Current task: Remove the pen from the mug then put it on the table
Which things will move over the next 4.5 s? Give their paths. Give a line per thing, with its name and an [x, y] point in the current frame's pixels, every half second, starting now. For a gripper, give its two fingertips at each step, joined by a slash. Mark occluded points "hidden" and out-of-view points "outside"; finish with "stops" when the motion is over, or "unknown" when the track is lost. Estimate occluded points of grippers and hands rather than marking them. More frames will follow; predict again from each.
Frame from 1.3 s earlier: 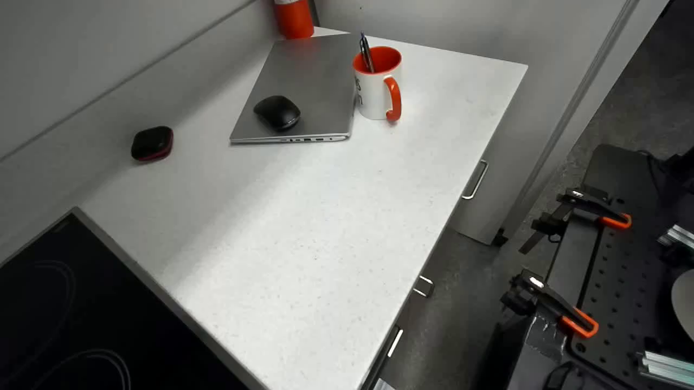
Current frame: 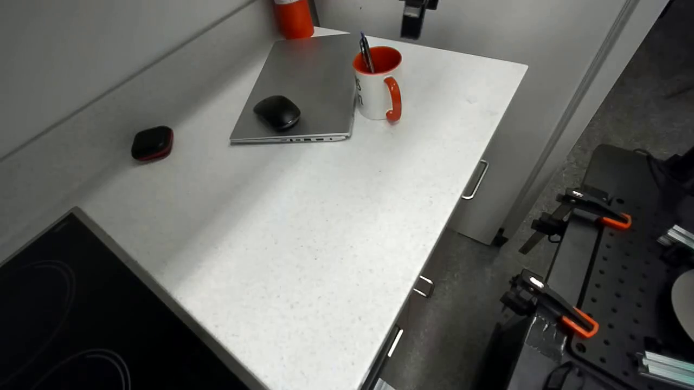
dark blue pen: [371, 67] [371, 67] [371, 67] [371, 67] [371, 67] [373, 67] [376, 64] [377, 41] [405, 9] [440, 35]
black robot gripper: [410, 36]/[430, 8] [388, 43]/[411, 15] [381, 47]/[404, 22] [362, 43]/[391, 25] [356, 47]/[381, 35] [358, 48]/[373, 41] [361, 42]/[369, 37] outside outside [425, 39]/[434, 34]

